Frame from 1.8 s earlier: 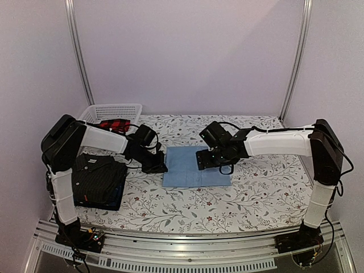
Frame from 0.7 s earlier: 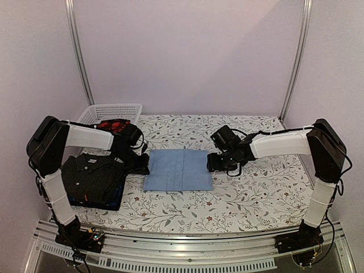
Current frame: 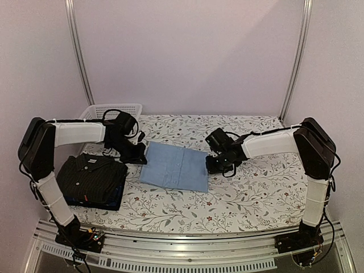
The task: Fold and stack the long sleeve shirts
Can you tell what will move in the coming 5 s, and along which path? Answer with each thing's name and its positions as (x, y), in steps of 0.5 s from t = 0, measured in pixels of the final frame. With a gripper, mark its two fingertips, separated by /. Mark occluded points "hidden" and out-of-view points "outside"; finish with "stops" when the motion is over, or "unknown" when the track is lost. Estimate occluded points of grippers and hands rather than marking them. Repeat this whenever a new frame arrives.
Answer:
light blue shirt: (175, 167) (172, 165) (166, 160) (156, 152) (148, 145) (163, 152) (183, 161) (189, 164) stops
robot's left gripper: (146, 163)/(146, 163) (145, 156)/(145, 156) (145, 144)/(145, 144) (148, 126)/(148, 126) (154, 124)/(154, 124) (158, 125)/(158, 125) (210, 149)/(220, 148) (173, 138)/(184, 135) (161, 158)/(171, 154) (161, 168)/(170, 165) (151, 151)/(161, 148)
robot's right gripper: (209, 169)/(214, 169) (205, 168)/(205, 168) (191, 169)/(191, 169) (159, 167)/(160, 167) (152, 167)/(153, 168) (177, 162)/(181, 164) (222, 134)/(231, 138) (219, 152)/(229, 154) (203, 161)/(211, 162) (202, 166)/(213, 166) (175, 160)/(195, 157)

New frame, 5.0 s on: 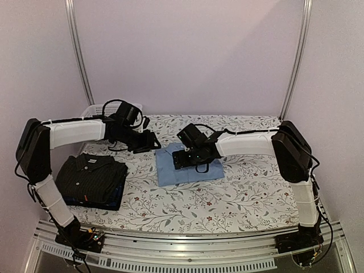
light blue shirt: (189, 164) (198, 165) (224, 180) (227, 190) (229, 196) stops
black pinstriped shirt: (92, 178) (92, 178) (92, 178) (92, 178) (92, 178) (92, 178) (92, 178) (92, 178) (103, 174) (138, 163) (164, 148)
navy plaid shirt: (93, 187) (93, 187) (93, 187) (93, 187) (93, 187) (93, 187) (93, 187) (93, 187) (105, 182) (140, 171) (166, 156)
robot's left gripper: (150, 150)/(160, 147) (143, 147)/(154, 143) (143, 148)/(154, 145) (136, 158)/(148, 155) (131, 168)/(145, 168) (124, 184)/(134, 186) (121, 182)/(129, 184) (120, 182)/(122, 182) (134, 174)/(134, 174) (169, 158)/(169, 158) (195, 145)/(195, 145)
robot's right gripper: (175, 163)/(195, 159) (185, 171)/(206, 167) (210, 191)/(232, 188) (209, 198)/(233, 195) (189, 172)/(212, 170) (189, 148)/(209, 149) (197, 143)/(213, 144) (200, 144)/(214, 144) (203, 143)/(216, 143) (208, 139)/(220, 139) (213, 143)/(227, 143)

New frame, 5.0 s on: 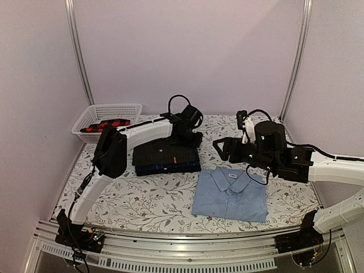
light blue shirt: (231, 195) (235, 196) (235, 196) (235, 196) (235, 196) (235, 196) (235, 196) (224, 199) (213, 201) (207, 202) (202, 202)
black pinstriped shirt: (166, 147) (182, 140) stops
navy plaid shirt: (167, 155) (182, 148) stops
robot's left gripper: (196, 144)/(196, 144) (212, 136)/(212, 136) (213, 131)/(224, 131) (208, 132)/(218, 133) (199, 174)/(207, 176) (195, 185)/(204, 187) (202, 188)/(203, 188) (190, 197)/(190, 197) (167, 203)/(167, 203) (165, 194)/(171, 194) (167, 195)/(174, 196)
robot's right gripper: (214, 143)/(227, 143) (218, 146)/(233, 146) (226, 160)/(242, 162) (241, 170)/(257, 175) (255, 181)/(268, 189) (258, 182)/(272, 192) (258, 180)/(272, 189) (254, 175)/(270, 182) (236, 188)/(253, 192) (233, 200)/(246, 203) (231, 199)/(240, 202)

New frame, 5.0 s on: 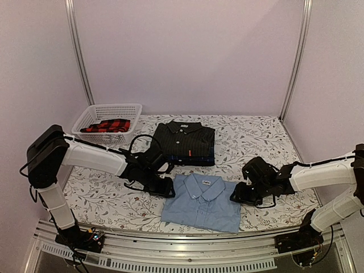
light blue shirt: (202, 202) (202, 202) (198, 189) (188, 154) (184, 134) (182, 131) (182, 135) (182, 136) (182, 136) (187, 136) (200, 134)
black pinstriped shirt: (183, 140) (183, 140) (183, 140) hidden (183, 140) (183, 140) (183, 140) (183, 140) (183, 140) (187, 140) (200, 139)
navy plaid shirt: (183, 147) (183, 147) hidden hidden (183, 147) (183, 147) (183, 147) (183, 147) (183, 147) (187, 147) (200, 145)
robot's left gripper: (167, 195)/(174, 195) (173, 195)/(173, 195) (172, 180)/(172, 180) (164, 144)/(164, 144) (161, 119)/(161, 119) (158, 115)/(158, 115) (158, 129)/(158, 129) (149, 132)/(157, 131) (140, 135)/(147, 134) (141, 142)/(147, 142) (153, 149)/(159, 148)
robot's right gripper: (230, 199)/(239, 201) (231, 200)/(231, 200) (225, 182)/(225, 182) (215, 144)/(215, 144) (208, 120)/(209, 120) (205, 120)/(205, 120) (207, 132)/(209, 133) (209, 124)/(218, 125) (192, 140)/(200, 139) (193, 144)/(204, 144) (200, 124)/(217, 126)

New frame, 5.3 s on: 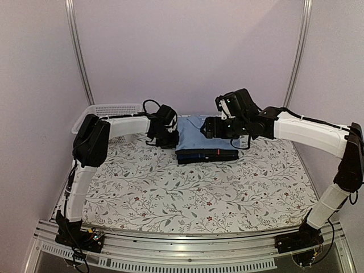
light blue shirt: (207, 134) (222, 133) (224, 132) (228, 130) (245, 123) (258, 119) stops
black pinstriped shirt: (207, 139) (222, 138) (224, 138) (228, 135) (245, 129) (257, 125) stops
navy plaid shirt: (207, 144) (222, 144) (224, 144) (228, 141) (245, 134) (257, 130) stops
robot's left gripper: (173, 147)/(178, 146) (173, 146)/(179, 145) (141, 138)/(147, 136) (137, 135)/(143, 133) (135, 133)/(141, 131) (135, 135)/(141, 133) (136, 136)/(142, 134) (133, 128)/(145, 124) (144, 125)/(160, 123) (140, 133)/(158, 132) (138, 132)/(156, 131)
robot's right gripper: (202, 130)/(219, 131) (187, 136)/(205, 136) (166, 150)/(183, 147) (178, 150)/(195, 148) (200, 137)/(215, 139) (217, 128)/(232, 132) (216, 122)/(230, 127) (210, 109)/(225, 113) (219, 119)/(236, 122) (238, 123)/(256, 128) (238, 129)/(257, 133)

